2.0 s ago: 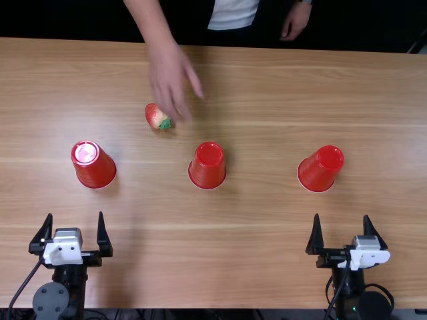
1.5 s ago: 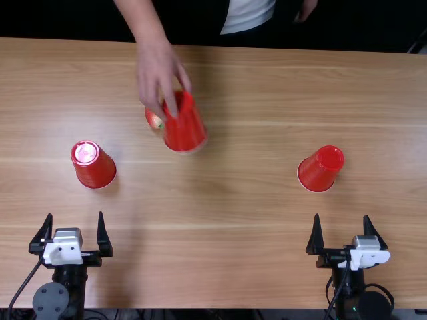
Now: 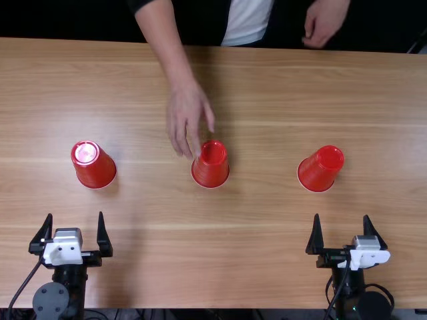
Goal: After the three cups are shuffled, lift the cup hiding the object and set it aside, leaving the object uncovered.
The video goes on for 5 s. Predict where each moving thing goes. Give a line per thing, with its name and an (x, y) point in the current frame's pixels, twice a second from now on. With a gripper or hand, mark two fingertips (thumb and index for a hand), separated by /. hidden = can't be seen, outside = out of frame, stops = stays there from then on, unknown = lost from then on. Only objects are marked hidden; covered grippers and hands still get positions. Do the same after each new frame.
red plastic cup: (94, 165) (94, 165) (94, 165) (94, 165) (94, 165) (101, 169) (135, 190) (169, 211) (214, 200) (262, 181) (310, 162)
red plastic cup: (210, 164) (214, 173) (251, 179) (294, 178) (300, 163) (294, 160) (262, 143) (230, 127) (189, 135) (146, 149) (103, 163)
red plastic cup: (320, 169) (316, 164) (265, 157) (207, 156) (207, 168) stops
hand on the left: (213, 131)/(198, 157) (217, 133)/(215, 157) (256, 147)/(257, 169) (301, 148)/(303, 169) (279, 124)/(279, 142) (188, 96)/(189, 118) (184, 133)/(184, 156) (180, 171)/(180, 195) (220, 166)/(219, 188) (271, 150)/(270, 169) (322, 134)/(321, 151)
hand on the right: (308, 36)/(304, 42) (314, 109)/(322, 136) (266, 119)/(266, 145) (212, 118)/(204, 142) (223, 119)/(220, 140) (267, 85)/(265, 98) (252, 84)/(248, 104) (237, 82)/(230, 109) (198, 94)/(189, 121) (153, 109)/(142, 136) (108, 125)/(95, 150)

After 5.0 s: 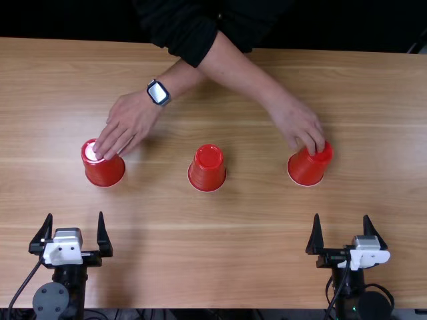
hand on the left: (322, 134)/(321, 151) (220, 69)/(215, 79) (152, 30)/(145, 37) (144, 31)/(137, 36) (144, 31)/(137, 35) (145, 32)/(138, 37) (146, 34)/(139, 38) (146, 35)/(140, 39) stops
hand on the right: (108, 125)/(95, 150) (211, 70)/(204, 83) (282, 33)/(279, 39) (290, 32)/(289, 37) (286, 38)/(286, 43) (286, 39)/(286, 44) (287, 40)/(287, 45) stops
robot's left gripper: (54, 214)/(101, 213) (54, 214)/(101, 213) (54, 214)/(101, 213) (35, 207)/(90, 206) (22, 191)/(82, 192) (21, 184)/(80, 186) (30, 187)/(86, 185) (38, 174)/(92, 172) (48, 149)/(99, 149) (58, 150)/(106, 150) (71, 153)/(115, 153)
robot's right gripper: (317, 214)/(364, 214) (317, 214)/(364, 214) (319, 213)/(367, 213) (342, 202)/(398, 203) (341, 189)/(396, 188) (340, 189)/(395, 187) (329, 197)/(381, 193) (327, 199)/(379, 196) (324, 198)/(375, 195) (319, 196)/(368, 192) (317, 193)/(366, 190)

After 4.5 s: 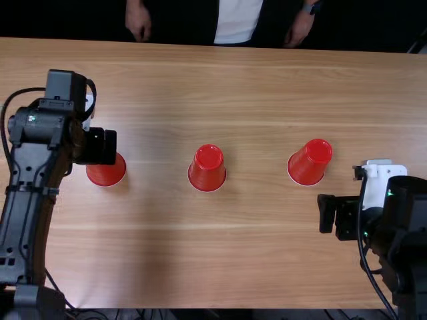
red plastic cup: (104, 162) (104, 162) (104, 162) (104, 162) (104, 162) (103, 156) (81, 145) (48, 154) (45, 180) (46, 196) (47, 200)
robot's left gripper: (59, 150)/(106, 151) (72, 154)/(116, 154) (78, 152)/(121, 151) (76, 152)/(118, 151) (82, 154)/(115, 153) (86, 154)/(111, 153) (70, 136)/(98, 133) (18, 150)/(46, 140) (20, 180)/(47, 171) (25, 193)/(52, 183) (19, 195)/(58, 182)

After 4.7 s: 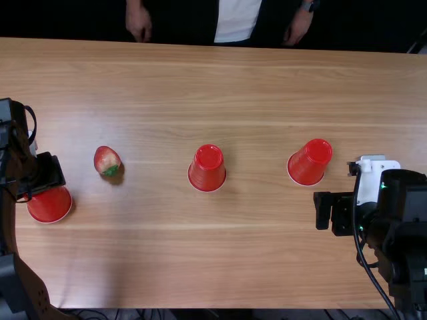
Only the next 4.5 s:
robot's left gripper: (22, 193)/(55, 182) (18, 195)/(59, 181) (17, 163)/(68, 151) (45, 189)/(97, 184) (41, 221)/(93, 215) (37, 242)/(87, 233) (47, 240)/(94, 233) (48, 220)/(94, 215) (52, 214)/(99, 212) (56, 214)/(103, 213)
robot's right gripper: (315, 194)/(363, 189) (315, 198)/(364, 193) (315, 198)/(364, 194) (316, 203)/(365, 199) (315, 220)/(364, 215) (316, 244)/(365, 238) (321, 251)/(370, 250) (332, 223)/(385, 223) (317, 212)/(365, 211) (317, 212)/(365, 211)

